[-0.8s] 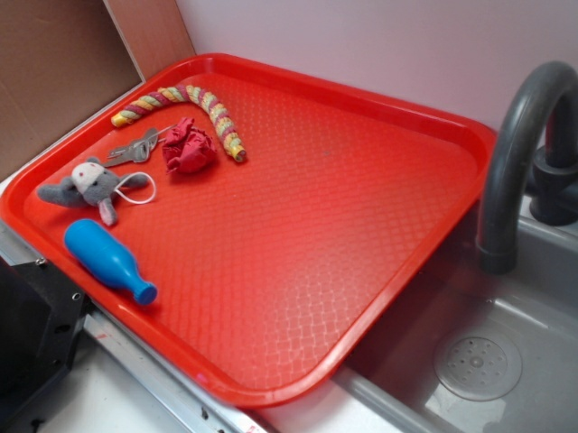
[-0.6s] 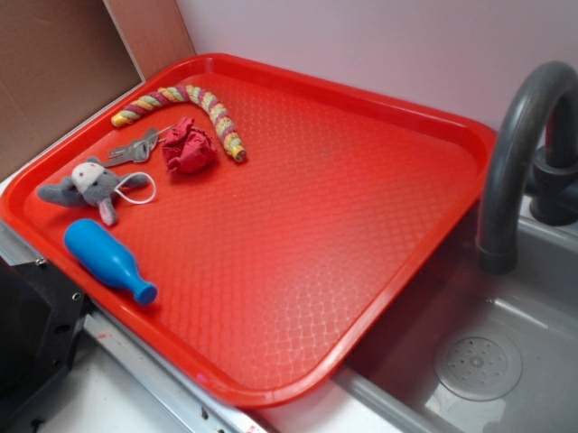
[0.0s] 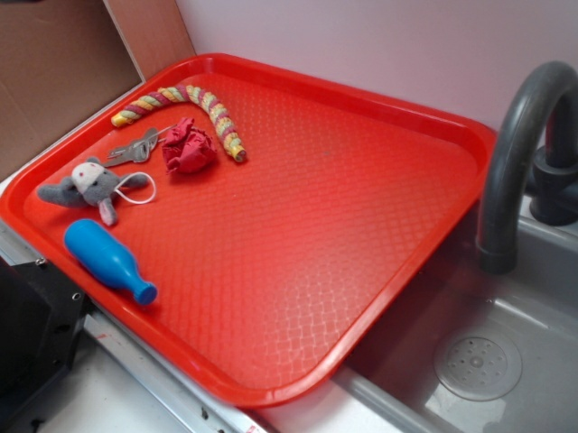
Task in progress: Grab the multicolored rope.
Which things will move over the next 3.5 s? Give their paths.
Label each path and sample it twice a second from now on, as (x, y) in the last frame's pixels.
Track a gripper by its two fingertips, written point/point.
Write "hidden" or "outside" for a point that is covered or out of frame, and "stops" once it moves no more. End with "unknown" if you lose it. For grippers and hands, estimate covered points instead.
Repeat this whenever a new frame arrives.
multicolored rope: (196, 97) (196, 97) (196, 97) (196, 97) (196, 97) (198, 96) (207, 95) (208, 97)
robot's right gripper: outside outside (109, 38)/(169, 15) (157, 84)/(213, 64) (182, 101)/(236, 81) (185, 108)/(239, 91) (202, 108)/(236, 97) (200, 110)/(224, 104)

